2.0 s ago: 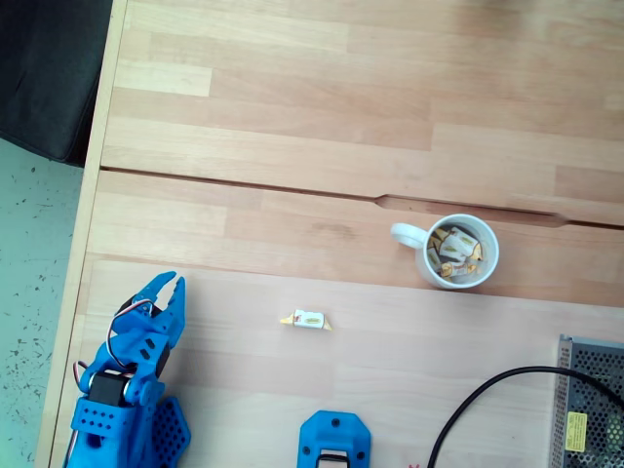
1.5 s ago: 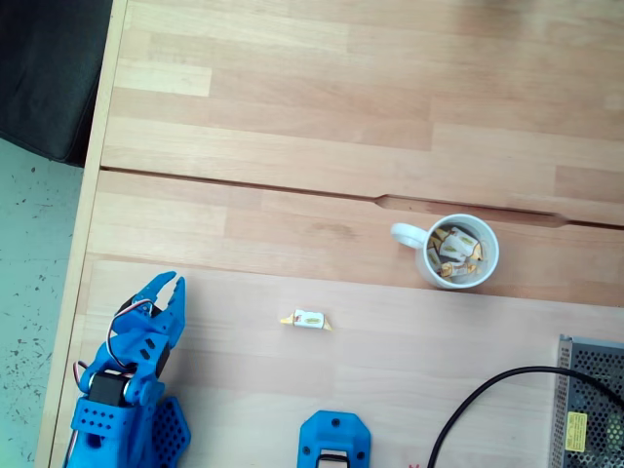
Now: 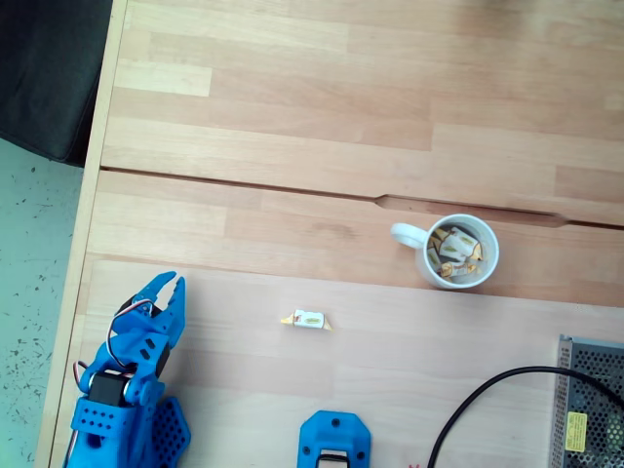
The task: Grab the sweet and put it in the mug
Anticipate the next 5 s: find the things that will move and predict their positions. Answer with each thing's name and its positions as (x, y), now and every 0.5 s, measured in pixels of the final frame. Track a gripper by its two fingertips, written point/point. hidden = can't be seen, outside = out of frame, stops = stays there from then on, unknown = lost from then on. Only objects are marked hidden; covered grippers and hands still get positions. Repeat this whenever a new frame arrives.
gripper: (181, 276)/(178, 274) (181, 276)/(178, 274) (182, 283)/(180, 280) (247, 268)/(246, 265) (281, 298)/(281, 293) (294, 328)/(298, 289) (288, 333)/(287, 286) (310, 347)/(316, 301) (315, 338)/(320, 291) (309, 332)/(312, 285) (309, 332)/(312, 288)

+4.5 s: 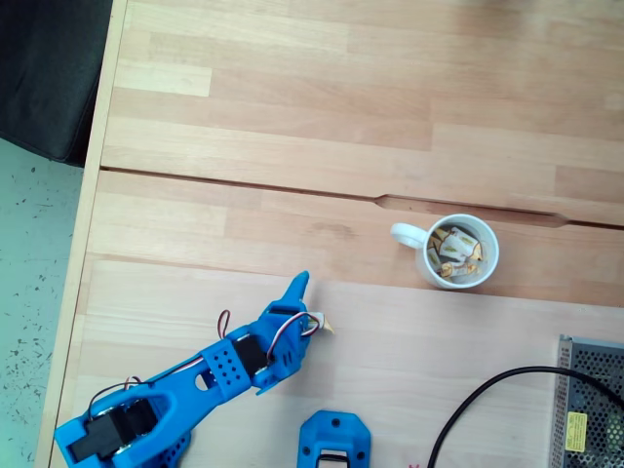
white and gold wrapped sweet: (308, 320) (308, 320) (310, 321) (319, 318) (328, 316) (337, 313) (387, 285) (431, 280) (461, 278) (473, 273) (468, 270)
gripper: (309, 332)/(312, 285) (309, 332)/(312, 288) (310, 332)/(311, 317) (309, 332)/(310, 322) (310, 331)/(311, 322) (336, 315)/(336, 306) (388, 285)/(389, 276) (427, 275)/(428, 266) (468, 278)/(469, 269) stops

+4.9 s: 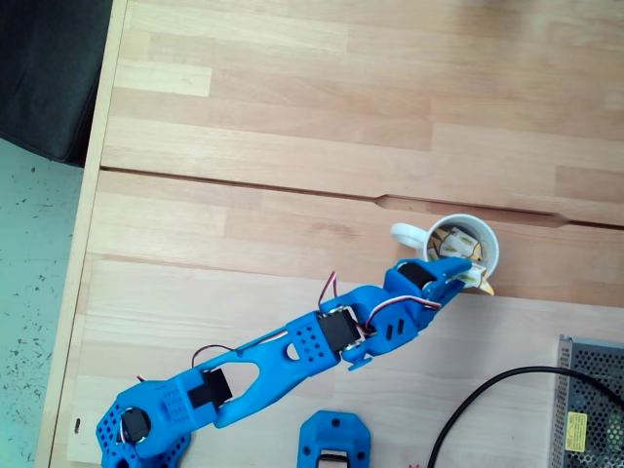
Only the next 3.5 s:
white and gold wrapped sweet: (470, 274) (458, 256) stops
gripper: (471, 275)/(473, 267) (465, 262)/(468, 244) (453, 267)/(454, 263) (307, 265)/(307, 261) (197, 290)/(195, 287) (183, 292)/(180, 290) stops

